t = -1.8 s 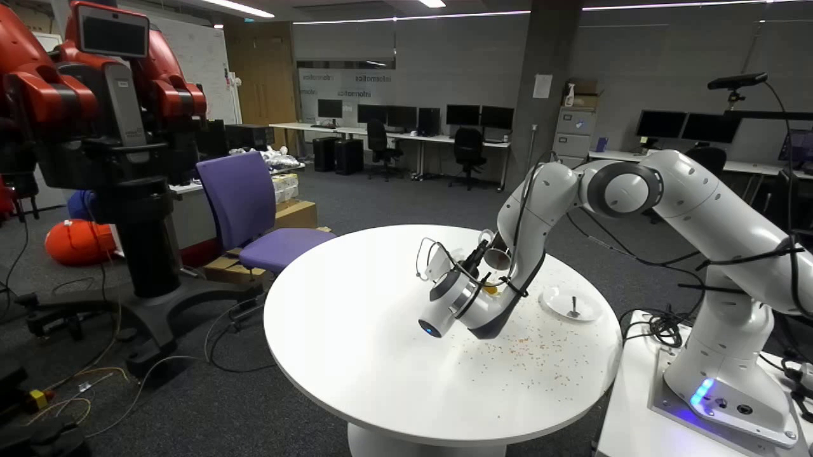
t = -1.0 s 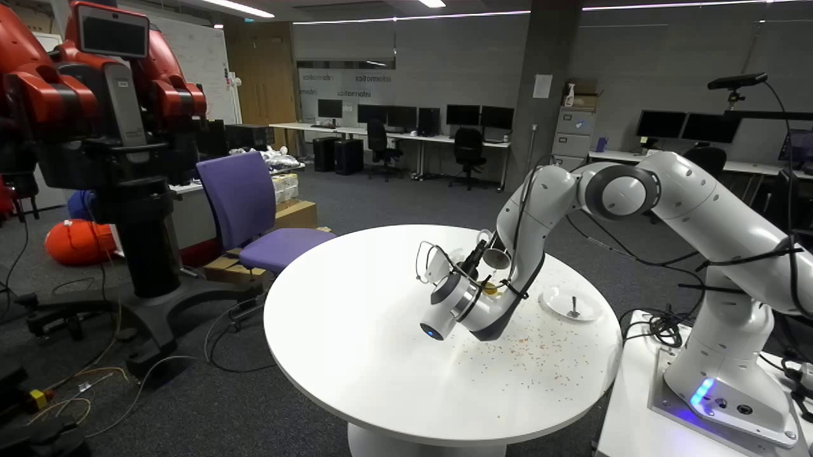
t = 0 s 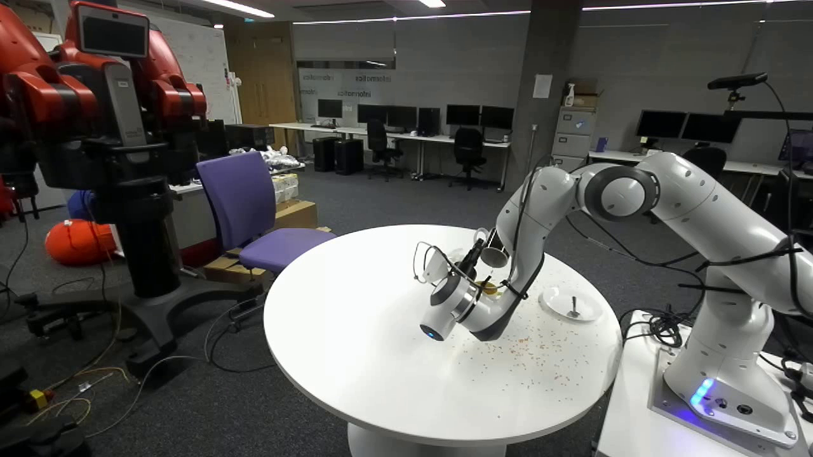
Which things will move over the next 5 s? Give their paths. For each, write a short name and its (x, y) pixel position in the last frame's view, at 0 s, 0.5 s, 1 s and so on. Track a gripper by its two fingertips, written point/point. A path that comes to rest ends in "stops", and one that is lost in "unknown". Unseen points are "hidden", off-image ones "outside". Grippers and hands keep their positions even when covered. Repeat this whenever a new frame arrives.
black mug with white handle: (494, 253) (491, 248) (489, 242) (488, 235) (482, 232) (479, 226) (474, 227) (462, 233) (451, 241) (456, 253) (481, 257)
gripper: (478, 243)/(480, 240) (474, 238)/(477, 235) (474, 235)/(477, 232) (472, 226)/(476, 224) (471, 215)/(475, 214) (476, 207)/(480, 207) (480, 209)/(483, 210) (473, 221)/(475, 222) (465, 233)/(466, 236) (471, 251)/(470, 254) (498, 262)/(496, 265)

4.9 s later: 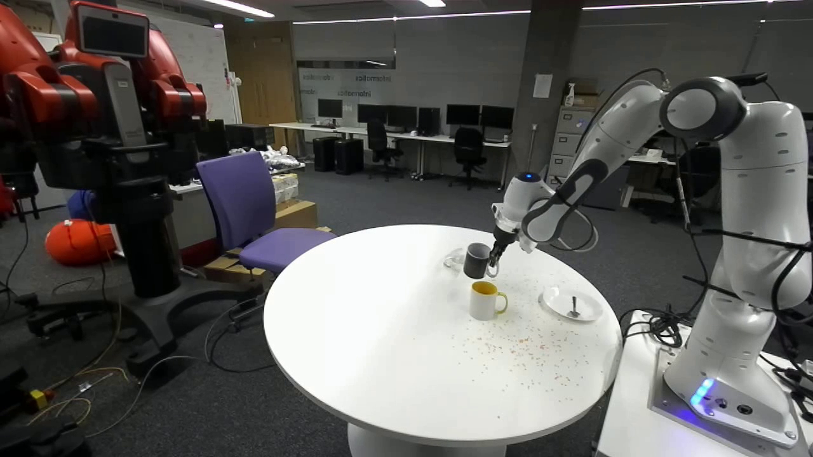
black mug with white handle: (478, 260) (499, 233) (480, 243) (482, 253) (492, 260) (489, 266) (485, 269) (480, 272) (476, 275) stops
gripper: (492, 262)/(490, 265) (516, 236)/(514, 238) (491, 248)/(489, 250) (501, 251)/(499, 252) (510, 259)/(509, 260) (505, 259)/(504, 262) (503, 266)/(502, 268) (495, 267)/(494, 270) (492, 274)/(491, 277) (486, 259)/(483, 268) (476, 225)/(470, 236)

